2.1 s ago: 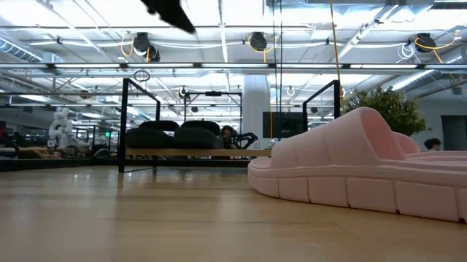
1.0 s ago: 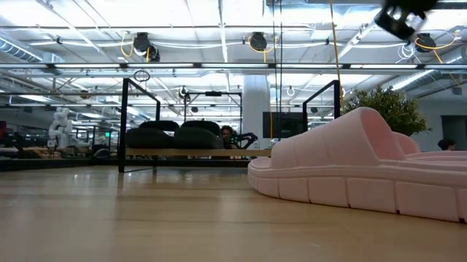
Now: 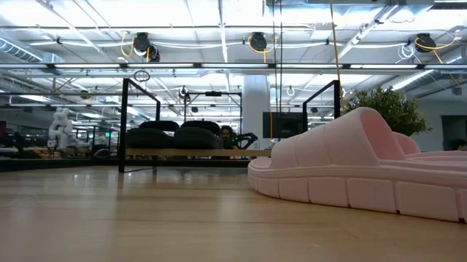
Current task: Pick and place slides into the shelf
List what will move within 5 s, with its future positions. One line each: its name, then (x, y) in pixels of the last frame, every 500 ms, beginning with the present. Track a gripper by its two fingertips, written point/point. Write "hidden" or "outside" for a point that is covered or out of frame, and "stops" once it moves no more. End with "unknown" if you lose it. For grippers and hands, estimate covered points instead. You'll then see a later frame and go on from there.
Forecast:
right gripper: outside (360, 16)/(365, 14) (361, 15)/(366, 13) (366, 26)/(372, 24) (371, 54)/(381, 51) (377, 82)/(390, 79) (379, 119)/(390, 119) (370, 128)/(380, 131) (368, 133)/(378, 137) (371, 141)/(379, 145) (370, 142)/(378, 144)

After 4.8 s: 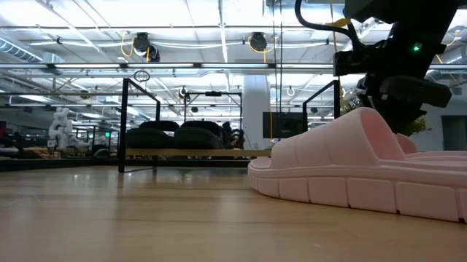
pink slide sandal: (403, 156) (403, 155) (402, 151) (405, 140) (343, 58) (294, 52) (284, 90) (286, 117) (294, 121) (302, 129) (304, 130)
right gripper: (371, 142)/(379, 145) (370, 141)/(376, 143) (368, 139)/(372, 141) (371, 137)/(375, 138) (337, 40)/(341, 42) (294, 35)/(298, 36) (280, 78)/(284, 79) (279, 108)/(283, 110) (287, 113)/(291, 115) (294, 122)/(298, 123) (294, 122)/(299, 123)

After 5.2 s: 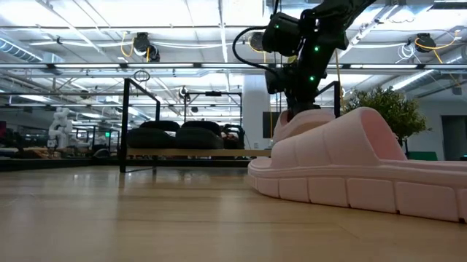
pink slide sandal: (303, 128) (307, 134) (309, 136) (309, 136) (309, 136) (309, 136) (309, 136) (309, 136) (309, 136) (309, 136) hidden
pink slide sandal: (363, 169) (363, 169) (363, 169) (363, 169) (363, 169) (363, 169) (363, 169) (363, 169) (363, 169) (363, 169) (358, 148)
right gripper: (293, 119)/(297, 121) (296, 126)/(300, 127) (297, 128)/(301, 130) (295, 129)/(305, 129) (291, 123)/(312, 123) outside outside outside outside (341, 118)/(381, 126) (328, 105)/(348, 113)

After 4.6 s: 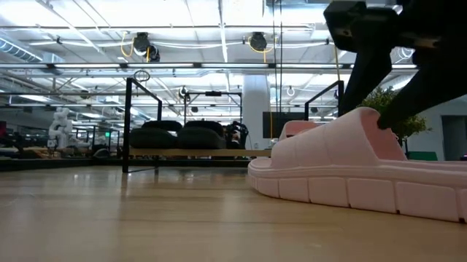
pink slide sandal: (363, 169) (357, 143) (315, 109) (251, 70) (250, 90) (253, 109) (256, 118) (261, 128) (262, 132) stops
right gripper: (341, 118)/(381, 126) (325, 101)/(339, 109) (296, 79)/(300, 85) (258, 53)/(262, 56) (257, 77)/(260, 80) (254, 95)/(258, 98) (259, 108)/(263, 111) (262, 118)/(266, 121) (262, 121)/(266, 124) stops

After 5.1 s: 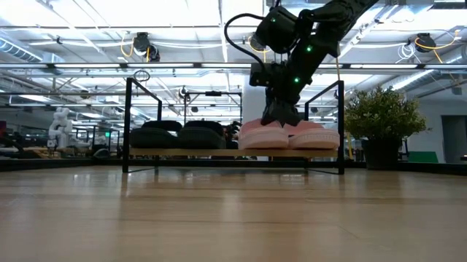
right gripper: (263, 124)/(267, 126) (263, 122)/(266, 124) (264, 124)/(268, 126) (263, 122)/(267, 127) (263, 119)/(266, 128) (264, 59)/(278, 67) outside outside outside (372, 0)/(390, 0) (378, 21)/(401, 5)

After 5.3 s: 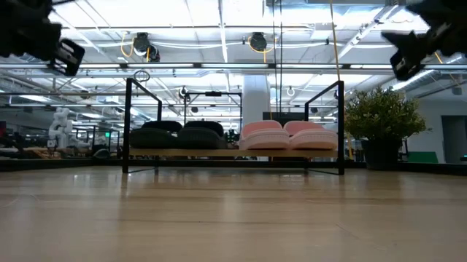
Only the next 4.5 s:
left gripper: (61, 28)/(48, 32) (71, 45)/(60, 48) (77, 63)/(67, 64) (83, 68)/(73, 69) (104, 81)/(97, 82) (110, 88)/(104, 88) stops
right gripper: (382, 34)/(407, 7) (382, 45)/(408, 19) (386, 52)/(415, 28) (379, 55)/(407, 33) (364, 66)/(382, 49) (358, 71)/(372, 57) (355, 73)/(367, 60) stops

